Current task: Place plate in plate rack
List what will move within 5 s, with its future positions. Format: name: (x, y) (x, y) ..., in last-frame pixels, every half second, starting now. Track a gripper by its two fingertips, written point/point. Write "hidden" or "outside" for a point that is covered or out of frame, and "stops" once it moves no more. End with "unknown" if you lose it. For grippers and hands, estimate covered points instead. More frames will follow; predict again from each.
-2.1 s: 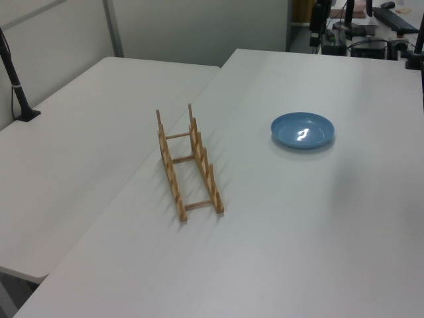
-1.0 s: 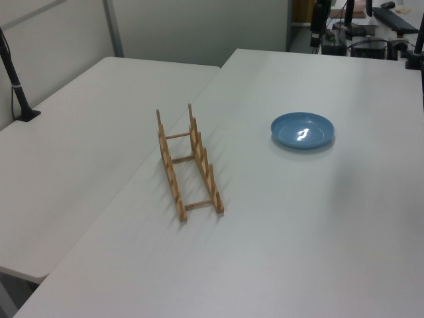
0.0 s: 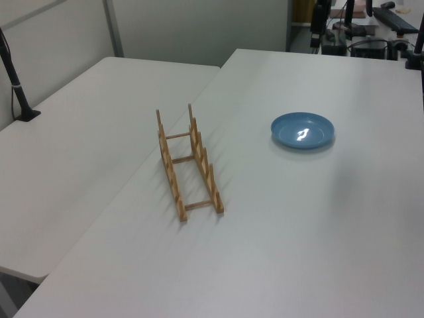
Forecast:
blue plate: (303, 131) (303, 131) (303, 131) (303, 131) (303, 131) (303, 131) (303, 130) (302, 128) (295, 119) (277, 90) (251, 65)
gripper: (320, 35)/(314, 47) (320, 36)/(314, 47) (323, 34)/(326, 46) (336, 39)/(339, 52) (322, 70)/(318, 84) (321, 100)/(313, 113) (326, 105)/(317, 117) (319, 116)/(312, 124) (312, 117)/(312, 117) (292, 78)/(292, 78) (254, 40)/(254, 40)

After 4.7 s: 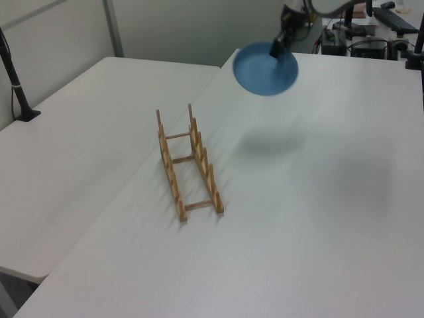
blue plate: (265, 69) (240, 61) (219, 61) (209, 70) (196, 61) (181, 65) (173, 80) (170, 93) (162, 102) (163, 110) (169, 110)
gripper: (279, 59)/(279, 59) (242, 32)/(242, 32) (224, 33)/(224, 33) (215, 44)/(215, 44) (201, 31)/(201, 31) (182, 28)/(182, 28) (170, 49)/(170, 49) (168, 60)/(168, 60) (168, 61)/(164, 69) (176, 47)/(160, 73) (185, 5)/(161, 20)

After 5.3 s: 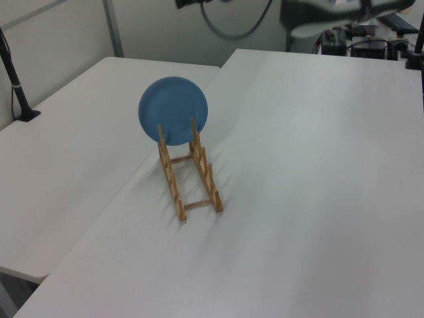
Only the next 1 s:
gripper: outside/(178, 4) (269, 13)/(242, 17) (334, 27)/(307, 37)

